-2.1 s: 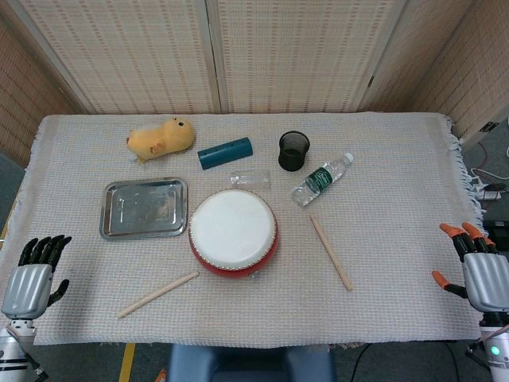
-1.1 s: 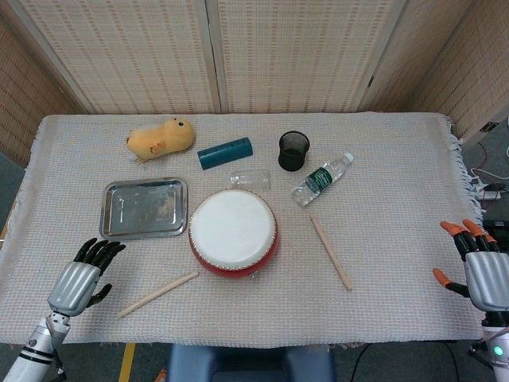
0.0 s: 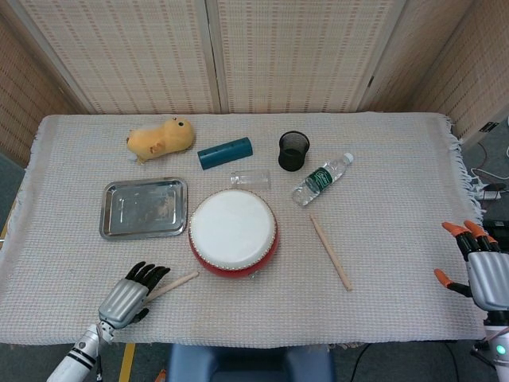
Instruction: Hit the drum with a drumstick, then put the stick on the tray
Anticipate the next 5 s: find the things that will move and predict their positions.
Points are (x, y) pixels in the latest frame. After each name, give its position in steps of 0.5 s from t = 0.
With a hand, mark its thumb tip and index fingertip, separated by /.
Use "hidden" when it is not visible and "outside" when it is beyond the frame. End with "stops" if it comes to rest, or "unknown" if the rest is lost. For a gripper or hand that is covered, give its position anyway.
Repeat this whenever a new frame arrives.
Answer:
wooden drumstick: (158, 295) (157, 290) (154, 278) (154, 277) (154, 277) (152, 278) (155, 286) (156, 284) (156, 284) (155, 283) (155, 273)
left robot hand: (147, 310)/(169, 269) (133, 303)/(154, 263) (125, 290)/(143, 253) (146, 282)/(159, 254) (156, 276)/(170, 259) (153, 281)/(167, 270) (164, 290)/(178, 279) (169, 292)/(181, 276) (169, 290)/(180, 278) (169, 288)/(179, 279) (164, 283)/(173, 277)

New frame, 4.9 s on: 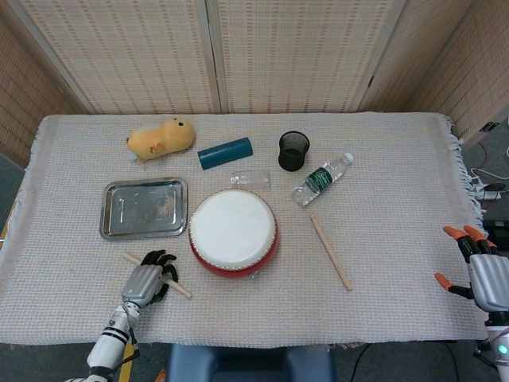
wooden drumstick: (157, 275) (149, 267) (135, 260) (131, 262) (128, 254) (136, 250) (139, 249) (130, 248) (130, 253) (136, 248) (125, 250)
left robot hand: (167, 286)/(177, 280) (157, 275)/(163, 267) (142, 268)/(146, 258) (129, 267)/(141, 255) (124, 258)/(140, 248) (134, 253)/(150, 248) (135, 252)/(152, 248) (130, 254)/(146, 249) (134, 257)/(150, 251) (136, 253)/(151, 248) (130, 254)/(146, 251)
right robot hand: (437, 275)/(445, 228) (436, 273)/(444, 226) (435, 272)/(442, 225) (438, 270)/(446, 223) (441, 269)/(450, 222) (444, 268)/(454, 221) (446, 268)/(456, 220) (443, 267)/(453, 220) stops

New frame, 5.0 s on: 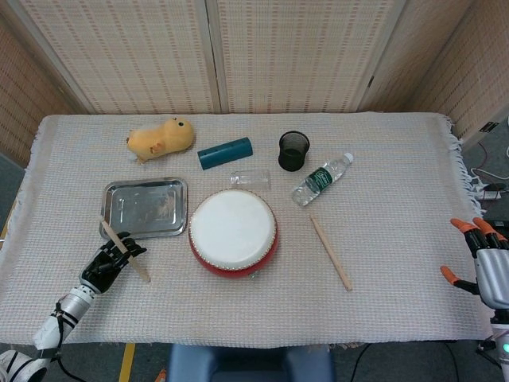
wooden drumstick: (125, 250) (130, 253) (133, 257) (132, 259) (128, 268) (128, 275) (126, 279) (122, 291) (128, 292) (138, 287) (131, 266)
left robot hand: (130, 254)/(146, 250) (139, 261)/(152, 260) (146, 266)/(154, 269) (148, 268)/(151, 275) (147, 272)/(144, 283) (147, 278)/(144, 290) (152, 291)/(141, 296) (156, 301)/(138, 304) (161, 301)/(143, 306) (159, 293)/(143, 303) (149, 270)/(134, 277)

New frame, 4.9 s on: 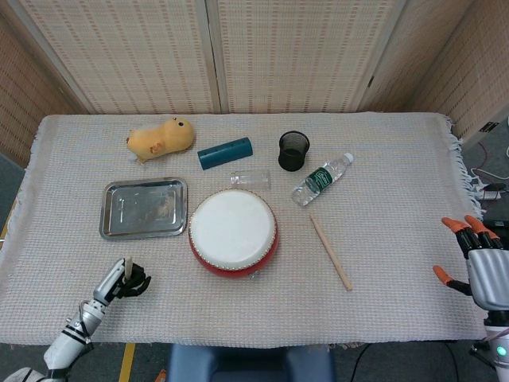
wooden drumstick: (128, 274) (144, 235) (174, 221) (180, 211) (180, 207) (181, 207) (185, 214) (184, 209) (183, 205) (182, 213) (183, 213)
left robot hand: (150, 277)/(132, 287) (142, 244)/(140, 237) (155, 224)/(158, 213) (157, 219)/(162, 205) (157, 218)/(163, 203) (158, 217)/(164, 202) (162, 218)/(166, 206) (160, 217)/(165, 203) (159, 216)/(165, 201) (160, 218)/(165, 206) (161, 218)/(165, 205)
right robot hand: (435, 267)/(443, 220) (438, 257)/(444, 209) (438, 254)/(445, 206) (440, 255)/(447, 207) stops

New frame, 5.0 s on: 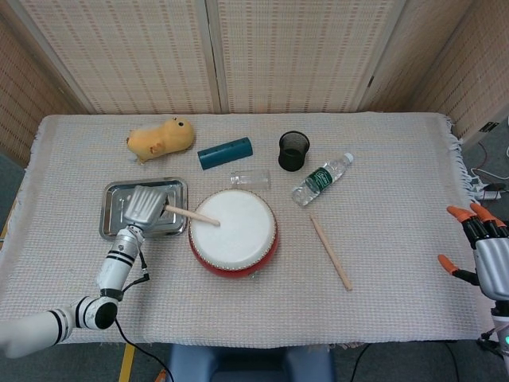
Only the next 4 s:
wooden drumstick: (183, 213) (162, 196) (150, 188) (153, 193) (156, 200) stops
left robot hand: (161, 218)/(165, 205) (143, 208)/(146, 194) (133, 203)/(135, 189) (136, 206)/(139, 191) (143, 208)/(143, 179) (143, 211)/(148, 171) (139, 210)/(144, 165) (97, 206)/(97, 166) (68, 254)/(68, 214)
right robot hand: (440, 257)/(449, 208) (441, 257)/(449, 209) (441, 256)/(449, 209) (441, 255)/(450, 207) (442, 255)/(452, 208) (444, 255)/(453, 208) (445, 256)/(456, 208) (444, 258)/(453, 209) (425, 273)/(433, 218)

